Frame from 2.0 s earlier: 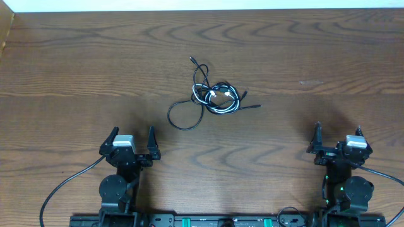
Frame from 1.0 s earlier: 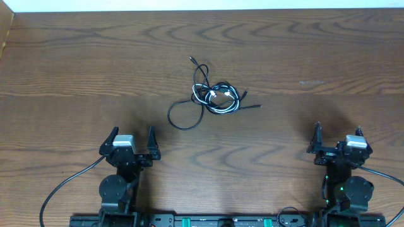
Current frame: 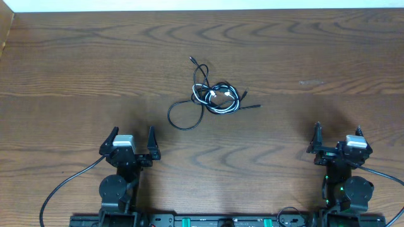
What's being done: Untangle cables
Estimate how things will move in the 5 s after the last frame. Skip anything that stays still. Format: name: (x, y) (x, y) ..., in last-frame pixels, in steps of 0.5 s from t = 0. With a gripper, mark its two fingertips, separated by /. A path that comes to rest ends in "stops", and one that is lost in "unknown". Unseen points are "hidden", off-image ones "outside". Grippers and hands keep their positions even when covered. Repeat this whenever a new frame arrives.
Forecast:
robot's left gripper: (119, 127)/(152, 128) (119, 127)/(152, 128) (119, 127)/(152, 128) (119, 127)/(152, 128) (119, 127)/(152, 128) (123, 127)/(156, 129) (136, 120)/(167, 126) (142, 104)/(171, 105) (142, 96)/(171, 94) (154, 98)/(183, 90) (164, 95)/(192, 85)

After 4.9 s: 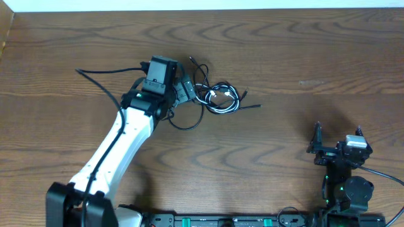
black and white cable bundle: (213, 98) (213, 98) (213, 98) (213, 98) (213, 98) (213, 98) (216, 98) (217, 99) (217, 96) (217, 89) (218, 83)
robot's left gripper: (162, 95)/(190, 84) (176, 88)/(203, 79) (180, 90)/(207, 82) (178, 90)/(205, 82) (178, 91)/(205, 82) (180, 95)/(206, 87) (194, 97)/(213, 92) (194, 104)/(209, 97) (201, 99)/(202, 99) (205, 72)/(206, 72) (205, 68)/(207, 68)

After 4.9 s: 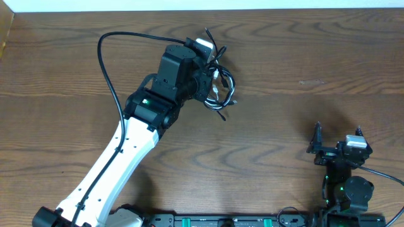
black and white cable bundle: (217, 83) (224, 84) (230, 84) (240, 79) (244, 85) (244, 81) (224, 88) (208, 93) (217, 87) (229, 80) (233, 79)
robot's left gripper: (205, 68)/(207, 68) (206, 67)/(207, 67) (217, 68)/(219, 68) (227, 63)/(228, 63) (233, 68)/(234, 69) (237, 63)/(237, 65) (208, 70)/(209, 71) (178, 76)/(180, 77) (182, 70)/(183, 71) (212, 62)/(213, 63) (218, 61)/(219, 62)
robot's right gripper: (318, 125)/(355, 130) (322, 118)/(366, 118) (300, 90)/(336, 77) (279, 64)/(295, 40) (265, 43)/(271, 44) (251, 45)/(253, 48) (281, 50)/(281, 50) (313, 61)/(313, 61) (312, 48)/(318, 61) (263, 60)/(273, 44) (228, 70)/(239, 48)

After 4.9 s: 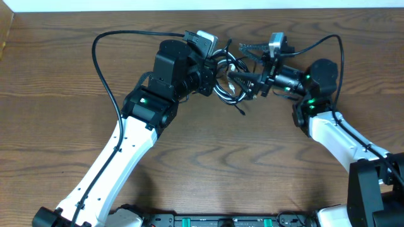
black and white cable bundle: (232, 77) (239, 88) (233, 96) (214, 97) (224, 94) (253, 100) (253, 110) (241, 110) (234, 102) (229, 98) (223, 95)
robot's left gripper: (216, 60)/(217, 60) (236, 76)/(238, 77) (227, 79)/(228, 80) (191, 75)/(192, 75) (211, 68)/(213, 69) (245, 78)/(246, 79) (253, 88)/(254, 89) (236, 86)/(237, 87) (224, 85)/(225, 86) (210, 79)/(211, 79) (206, 78)/(207, 79)
robot's right gripper: (230, 73)/(240, 50) (232, 57)/(249, 44) (255, 58)/(276, 60) (285, 53)/(306, 61) (265, 60)/(285, 53) (259, 66)/(276, 51) (266, 62)/(286, 57) (279, 63)/(300, 64) (289, 63)/(289, 63) (279, 51)/(279, 51) (265, 61)/(265, 61)

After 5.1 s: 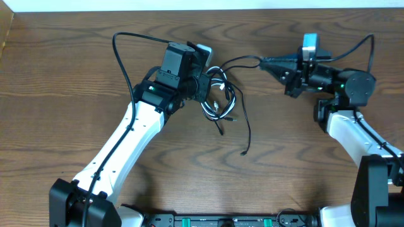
black and white cable bundle: (222, 94) (223, 88) (224, 82) (227, 80) (229, 80) (219, 79) (200, 82) (199, 86) (188, 91) (209, 88) (230, 86)
robot's left gripper: (206, 77)/(207, 77) (202, 62)/(203, 62) (208, 67)/(209, 67) (227, 69)/(228, 70) (228, 69)/(229, 69) (211, 69)/(212, 70) (180, 72)/(181, 72) (170, 75)/(172, 75) (163, 77)/(164, 77) (195, 69)/(196, 70) (225, 65)/(226, 66)
robot's right gripper: (260, 64)/(260, 64) (243, 75)/(243, 75) (241, 65)/(247, 49) (244, 55)/(252, 49) (237, 57)/(239, 57) (235, 52)/(235, 52) (267, 45)/(267, 45) (307, 54)/(307, 54) (328, 64)/(328, 64) (293, 62)/(298, 56) (241, 76)/(247, 66)

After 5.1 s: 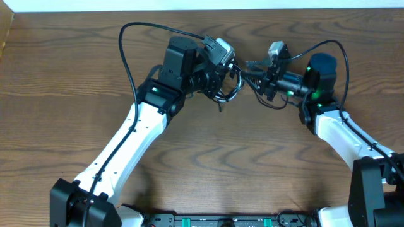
black and white cable bundle: (234, 86) (237, 86) (234, 85) (236, 83) (208, 80) (203, 83) (216, 75) (227, 77) (239, 89) (247, 88) (256, 82)
robot's left gripper: (228, 66)/(229, 67) (232, 68)/(233, 68) (226, 65)/(227, 66) (234, 63)/(235, 64) (198, 62)/(199, 63) (191, 60)/(192, 61) (209, 51)/(210, 51) (228, 58)/(229, 59) (242, 79)/(242, 80) (246, 81)/(246, 82) (234, 70)/(249, 92)
robot's right gripper: (242, 73)/(248, 65) (245, 69)/(254, 60) (242, 70)/(250, 61) (240, 71)/(245, 65) (242, 67)/(242, 67) (261, 67)/(279, 57) (248, 74)/(265, 59) (238, 80)/(253, 61) (241, 77)/(261, 60) (247, 71)/(247, 71) (259, 64)/(259, 64)

